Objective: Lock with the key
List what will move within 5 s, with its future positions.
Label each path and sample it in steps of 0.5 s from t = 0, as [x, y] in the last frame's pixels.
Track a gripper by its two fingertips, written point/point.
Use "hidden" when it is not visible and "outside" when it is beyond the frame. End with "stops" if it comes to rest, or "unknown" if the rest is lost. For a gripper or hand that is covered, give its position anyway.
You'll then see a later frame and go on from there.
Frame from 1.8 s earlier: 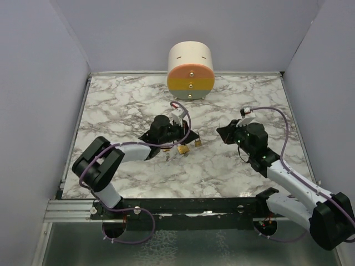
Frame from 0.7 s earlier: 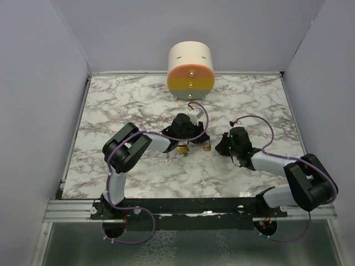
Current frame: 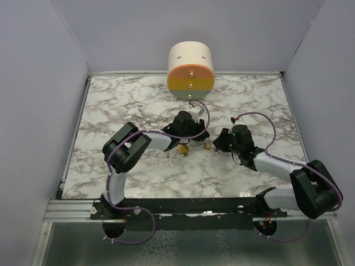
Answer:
robot's left gripper: [206, 133]/[209, 135] [202, 128]/[206, 130] [177, 122]/[183, 123] [164, 126]/[170, 126] [160, 126]/[166, 126] [159, 126]/[165, 127] [158, 125]/[164, 125] stops
robot's right gripper: [215, 141]/[219, 142] [214, 129]/[229, 129] [208, 132]/[222, 129] [193, 138]/[204, 133] [188, 143]/[197, 139] [183, 150]/[192, 145] [178, 149]/[184, 145] [175, 152]/[185, 145] stops

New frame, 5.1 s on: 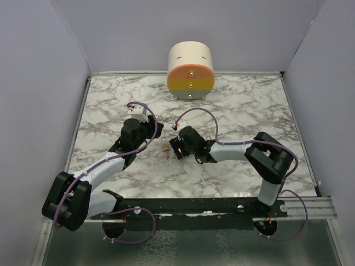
large brass padlock: [178, 149] [178, 149] hidden hidden hidden hidden [198, 139] [196, 137] [196, 137] [201, 135] [202, 134]
robot's left gripper: [156, 124]/[162, 124] [156, 123]/[162, 123] [156, 123]/[162, 123] [156, 123]/[162, 123] [155, 122]/[161, 123] [152, 120]/[159, 120] [155, 112]/[162, 114] [162, 111]/[168, 115] [178, 120]/[179, 122] [192, 125]/[195, 130] [195, 126]/[198, 131]
robot's right gripper: [175, 152]/[186, 145] [175, 153]/[186, 146] [175, 155]/[185, 148] [177, 154]/[183, 150] [186, 153]/[193, 149] [183, 137]/[191, 131] [196, 145]/[202, 137] [192, 144]/[198, 136] [194, 143]/[200, 135] [198, 141]/[204, 133] [198, 140]/[205, 132]

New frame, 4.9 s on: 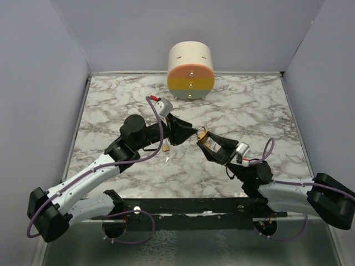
large brass padlock: [202, 134] [201, 133] [201, 133] [200, 132] [199, 132] [199, 133] [199, 132] [199, 130] [200, 127] stops
robot's left gripper: [193, 125]/[197, 129] [192, 124]/[196, 129] [188, 121]/[194, 128] [193, 125]/[200, 134] [194, 123]/[200, 132] [193, 121]/[200, 129] [196, 124]/[197, 125] [200, 123]/[200, 124] [201, 120]/[201, 121] stops
robot's right gripper: [199, 141]/[206, 132] [197, 140]/[204, 131] [196, 139]/[203, 131] [195, 139]/[202, 130] [194, 138]/[201, 130] [194, 139]/[200, 131] [194, 139]/[201, 130] [195, 137]/[203, 128] [196, 131]/[204, 123] stops

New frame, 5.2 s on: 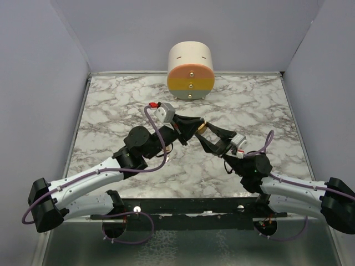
large brass padlock: [202, 126] [201, 126] [213, 112] [209, 112] [206, 115] [205, 117] [205, 118] [204, 118] [202, 119] [200, 119] [199, 119]
robot's left gripper: [203, 120]/[204, 121] [201, 121]/[203, 122] [198, 132]/[202, 137] [193, 114]/[200, 124] [197, 109]/[207, 121] [194, 106]/[205, 118] [197, 107]/[205, 116] [201, 110]/[203, 113] [202, 113]/[203, 113] [199, 113]/[199, 113] [197, 113]/[197, 114]
robot's right gripper: [198, 129]/[206, 121] [197, 129]/[205, 121] [210, 114]/[220, 107] [203, 117]/[213, 110] [200, 122]/[209, 114] [200, 124]/[209, 115] [199, 124]/[208, 116] [199, 125]/[208, 116] [198, 125]/[207, 117] [196, 123]/[205, 115] [195, 123]/[204, 115]

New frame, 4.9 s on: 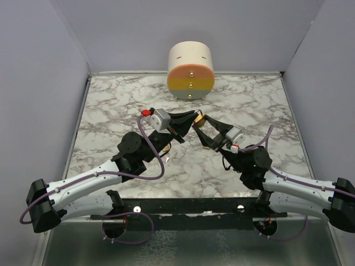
robot's left gripper: [197, 113]/[198, 113] [196, 114]/[197, 115] [197, 116]/[198, 116] [202, 116]/[202, 116] [201, 118]/[201, 118] [199, 118]/[200, 119] [202, 117]/[202, 117] [204, 117]/[204, 118] [203, 119]/[204, 119] stops

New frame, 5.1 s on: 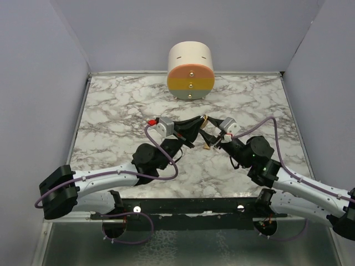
large brass padlock: [204, 121] hidden hidden hidden hidden [190, 147] [196, 145] [201, 136] [208, 136] stops
robot's left gripper: [205, 122]/[205, 122] [200, 159]/[201, 159] [196, 168]/[196, 168] [189, 152]/[189, 152] [191, 151]/[191, 152] [185, 145]/[185, 146] [195, 145]/[195, 145] [199, 135]/[199, 136] [208, 135]/[209, 135] [206, 127]/[209, 132] [205, 122]/[211, 133]
robot's right gripper: [196, 126]/[205, 117] [194, 130]/[195, 129] [230, 98]/[232, 97] [205, 95]/[229, 83] [226, 78]/[249, 74] [208, 128]/[217, 113] [206, 143]/[207, 125] [207, 147]/[204, 128] [205, 139]/[204, 135] stops

